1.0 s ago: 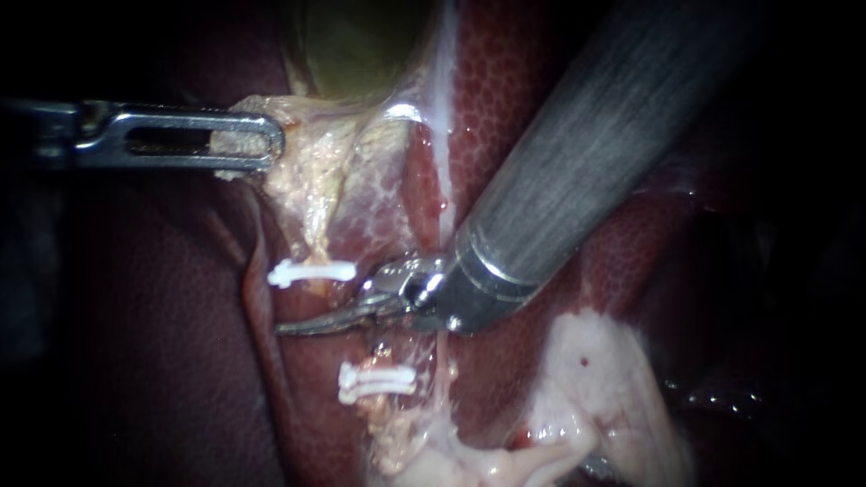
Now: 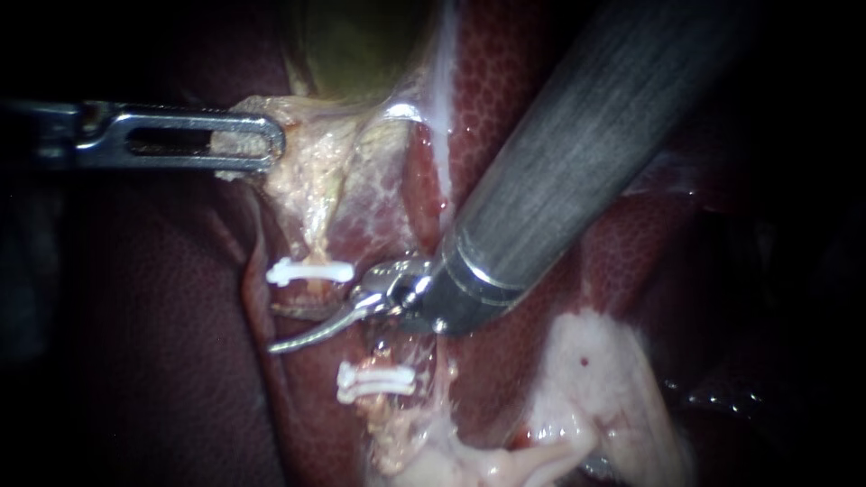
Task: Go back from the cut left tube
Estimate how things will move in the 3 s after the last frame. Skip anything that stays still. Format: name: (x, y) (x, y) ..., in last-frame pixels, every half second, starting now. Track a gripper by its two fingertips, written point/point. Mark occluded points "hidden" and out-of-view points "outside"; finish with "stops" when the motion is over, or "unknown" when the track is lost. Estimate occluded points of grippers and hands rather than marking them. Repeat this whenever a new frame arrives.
green gallbladder with pale duct: (333, 119) (333, 119) (333, 119) (337, 120) (349, 123) (361, 124) (371, 124)
single white clip: (311, 273) (311, 273) (311, 273) (320, 276) (343, 283) (366, 287) (383, 287)
tube stump with two white clips: (383, 399) (383, 399) (383, 399) (387, 401) (396, 405) (404, 407) (409, 407)
left gripper: (286, 141)/(281, 147) (285, 141)/(281, 147) (284, 141)/(280, 147) (293, 145)/(289, 152) (318, 156)/(314, 163) (346, 167)/(342, 174) (372, 176)/(368, 183)
right scissors gripper: (272, 308)/(268, 350) (315, 328)/(325, 377) (398, 310)/(418, 369) (469, 265)/(491, 330) (501, 247)/(523, 317) (518, 239)/(541, 312) (516, 243)/(537, 317)

